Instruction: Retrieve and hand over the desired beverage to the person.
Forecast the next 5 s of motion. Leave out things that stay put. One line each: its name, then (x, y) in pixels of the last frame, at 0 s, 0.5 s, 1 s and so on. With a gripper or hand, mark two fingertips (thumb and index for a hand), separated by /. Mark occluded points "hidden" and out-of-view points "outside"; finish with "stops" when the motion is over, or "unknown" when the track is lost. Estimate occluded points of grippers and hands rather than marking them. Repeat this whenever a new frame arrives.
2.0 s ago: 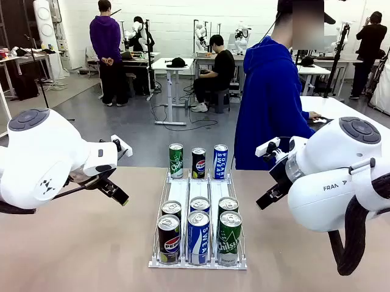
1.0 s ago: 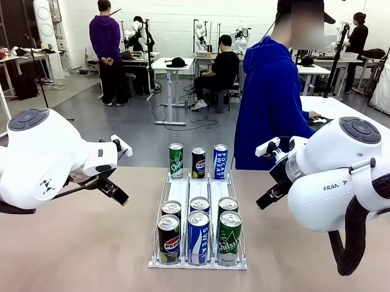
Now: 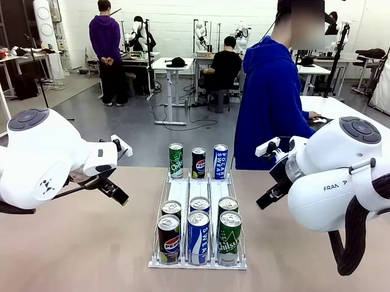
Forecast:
black serving tray: (330, 130) (330, 130) hidden (330, 130) (312, 131) (283, 129) (244, 126) (210, 124) (202, 123) (198, 121) (193, 121)
hand on the left: outside outside outside (336, 138)/(341, 144) (298, 135)/(301, 141) (249, 125)/(249, 131) (208, 118)/(205, 122) (175, 116)/(169, 120) (166, 115)/(159, 119) (160, 113)/(153, 117) (152, 115)/(145, 118)
hand on the right: (315, 119)/(321, 116) (316, 119)/(322, 116) outside (317, 117)/(325, 113) (320, 122)/(326, 118) (310, 126)/(317, 124) (282, 127)/(288, 129) (250, 125)/(255, 129) (245, 123)/(249, 127) (243, 121)/(248, 125) (238, 120)/(243, 123)
robot's left gripper: (125, 203)/(106, 189) (113, 167)/(93, 151) (104, 161)/(84, 144) (59, 152)/(53, 138) (20, 135)/(20, 129) (21, 137)/(22, 130) (11, 131)/(15, 127) outside/(1, 118) stops
robot's right gripper: (280, 193)/(259, 207) (285, 153)/(261, 165) (290, 139)/(265, 151) (304, 116)/(282, 127) (309, 105)/(289, 111) (305, 106)/(285, 113) (384, 98)/(357, 101) outside outside outside outside

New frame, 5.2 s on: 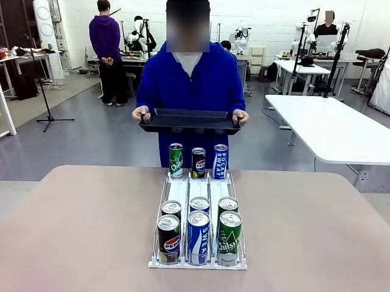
black serving tray: (190, 122) (190, 123) (198, 124) (204, 126) (208, 125) (206, 126) (205, 127) (205, 128) (205, 128) (204, 129) (200, 130)
green Chilsung Cider can: (176, 161) (176, 161) (176, 161) (176, 161) (176, 156) (175, 132) (175, 109) (175, 115) (177, 140) (178, 160) (178, 160)
hand on the left: (147, 116)/(140, 119) (147, 119)/(141, 122) (156, 118)/(151, 122) (164, 119)/(159, 125) (178, 118)/(166, 123) (180, 104)/(168, 107) (182, 91)/(169, 92) (184, 101)/(171, 102) (185, 128)/(173, 131) (179, 144)/(169, 150) (153, 124)/(148, 134)
hand on the right: (235, 119)/(241, 122) (234, 120)/(239, 123) (241, 123)/(246, 128) (245, 121)/(248, 129) (245, 121)/(250, 129) (245, 121)/(249, 130) (244, 121)/(248, 130) (243, 121)/(247, 130) (243, 121)/(247, 130) (242, 122)/(246, 131) (239, 123)/(244, 131)
robot's right gripper: outside outside outside outside outside outside outside outside outside (311, 155)/(280, 153) (285, 173)/(247, 175)

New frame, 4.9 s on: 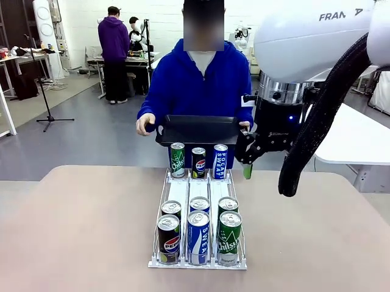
black serving tray: (200, 130) (197, 131) (198, 131) (199, 130) (201, 128) (203, 127) (204, 125) (204, 124) (205, 122) (207, 119) (206, 118)
green Chilsung Cider can: (227, 222) (227, 222) (227, 222) (227, 222) (227, 222) (227, 222) (227, 222) (227, 221) (227, 211) (234, 160) (237, 124)
hand on the left: (153, 123)/(147, 134) (155, 128)/(151, 134) (156, 129)/(152, 136) (158, 127)/(155, 133) (161, 125)/(157, 130) (162, 124)/(158, 128) (163, 123)/(159, 127) (163, 122)/(159, 125) (164, 119)/(160, 123) (169, 113)/(164, 118) (168, 109)/(162, 116)
hand on the right: (240, 123)/(244, 131) (235, 123)/(241, 132) (236, 124)/(241, 133) outside outside outside outside outside outside outside (251, 109)/(254, 119)
robot's right gripper: (286, 175)/(248, 177) (283, 173)/(246, 175) (279, 188)/(240, 188) (265, 223)/(224, 219) (253, 227)/(215, 220) (249, 231)/(213, 224) (235, 228)/(225, 227) (231, 229)/(229, 228) (252, 214)/(228, 212) (262, 138)/(234, 141) (249, 103)/(226, 104)

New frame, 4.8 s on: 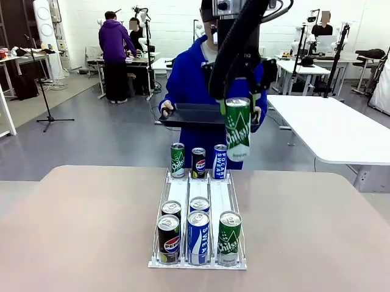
black serving tray: (208, 117) (202, 120) (193, 141) (194, 149) (193, 149) (195, 148) (195, 147) (195, 146) (196, 138) (198, 127) (200, 118)
green Chilsung Cider can: (238, 129) (236, 116) (235, 117) (235, 117) (235, 118) (232, 123) (230, 131) (232, 137) (232, 128) (229, 117) (227, 107)
hand on the left: (172, 109)/(166, 115) (162, 110)/(155, 117) (146, 125)/(138, 134) (143, 135)/(135, 145) (143, 136)/(135, 146) (146, 134)/(137, 144) (148, 131)/(139, 140) (149, 129)/(141, 138) (151, 124)/(143, 133) (157, 116)/(150, 123) (163, 109)/(156, 114)
hand on the right: (253, 110)/(256, 119) (249, 108)/(252, 119) (246, 124)/(250, 137) (246, 129)/(251, 144) (246, 130)/(252, 145) (249, 130)/(255, 144) (250, 129)/(256, 145) (249, 129)/(255, 144) (249, 123)/(254, 137) (250, 114)/(253, 129) (248, 108)/(250, 123)
robot's right gripper: (249, 109)/(225, 111) (248, 102)/(227, 102) (246, 103)/(225, 103) (246, 103)/(225, 103) (246, 103)/(225, 103) (243, 110)/(223, 109) (241, 118)/(222, 118) (247, 116)/(219, 115) (249, 114)/(218, 113) (289, 108)/(252, 110) (359, 137)/(314, 135)

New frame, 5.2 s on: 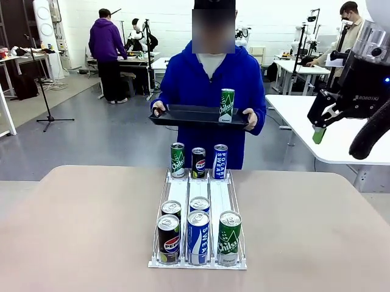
black serving tray: (200, 117) (194, 123) (195, 127) (194, 128) (193, 129) (191, 129) stops
green Chilsung Cider can: (227, 106) (220, 114) (220, 118) (219, 119) (218, 119) (216, 119) (214, 119) (214, 122) stops
blue Pocari Sweat can: (220, 162) (220, 162) (220, 162) (220, 162) (220, 162) (220, 162) (220, 162) (220, 162) (223, 133) (223, 118) (223, 134)
hand on the left: (164, 109)/(157, 113) (156, 116)/(151, 123) (153, 121)/(151, 127) (152, 122)/(150, 129) (153, 122)/(149, 129) (154, 123)/(148, 129) (154, 122)/(147, 129) (155, 124)/(149, 131) stops
hand on the right: (244, 112)/(247, 123) (236, 118)/(241, 127) (235, 121)/(240, 129) (235, 121)/(240, 130) (234, 120)/(240, 128) (233, 119)/(240, 126) (216, 134)/(222, 138) (215, 153)/(223, 155) (217, 119)/(225, 122) (219, 102)/(226, 105) (217, 119)/(225, 123)
robot's right gripper: (362, 145)/(318, 142) (359, 141)/(315, 138) (370, 121)/(335, 114) outside outside outside stops

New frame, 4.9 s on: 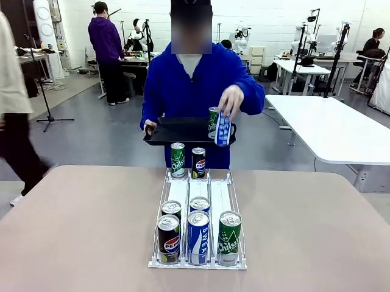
black serving tray: (190, 131) (190, 132) (190, 132) (190, 133) (191, 134) (193, 133) (197, 129) (200, 127) (202, 126) stops
green Chilsung Cider can: (214, 123) (214, 124) (214, 124) (216, 126) (217, 126) (219, 125) (223, 121) (227, 119) (228, 118) stops
blue Pocari Sweat can: (224, 128) (219, 160) stops
hand on the left: (155, 125)/(150, 132) (155, 125)/(150, 132) (155, 125)/(150, 132) (155, 126)/(149, 133) (155, 126)/(149, 134) (156, 126)/(150, 133) (160, 121)/(154, 128) (164, 118)/(158, 125) outside outside outside
hand on the right: (218, 112)/(225, 116) (214, 150)/(221, 153) (216, 150)/(227, 156) (238, 129)/(242, 142) (233, 127)/(237, 137) (235, 126)/(239, 137) (240, 123)/(243, 133) (244, 120)/(247, 130) (246, 119)/(248, 129) stops
robot's left gripper: outside outside outside outside (42, 141)/(41, 131) (124, 184)/(97, 174) (147, 185)/(116, 178) (146, 185)/(116, 177) (198, 212)/(157, 204) (222, 207)/(181, 203) (219, 209)/(183, 206)

